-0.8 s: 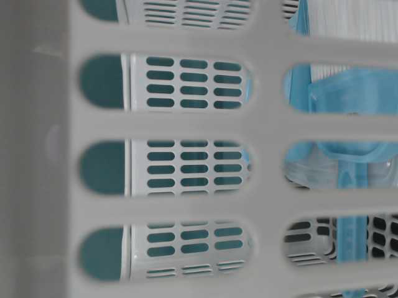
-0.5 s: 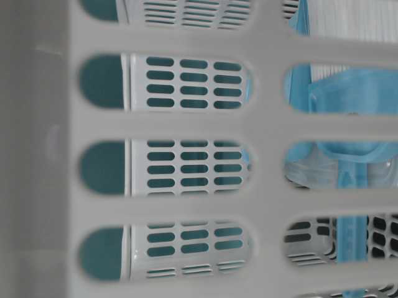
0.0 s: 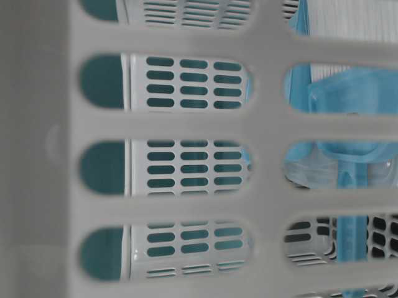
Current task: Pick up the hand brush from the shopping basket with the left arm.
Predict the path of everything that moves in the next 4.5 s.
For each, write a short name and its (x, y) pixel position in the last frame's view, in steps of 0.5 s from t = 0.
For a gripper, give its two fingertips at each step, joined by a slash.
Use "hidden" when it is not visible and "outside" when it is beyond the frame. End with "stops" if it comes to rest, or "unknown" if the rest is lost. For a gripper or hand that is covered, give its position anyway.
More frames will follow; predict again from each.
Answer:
blue hand brush with white bristles: (354, 115) (354, 115) (354, 115) (354, 115) (354, 115) (352, 115) (328, 110) (238, 96) (127, 72) (78, 45)
black robot gripper: outside outside (254, 230)/(255, 244) (363, 246)/(371, 272) (391, 238)/(397, 272) (390, 223)/(392, 251) (316, 215)/(323, 236) (148, 191)/(161, 214) (44, 174)/(56, 192) outside

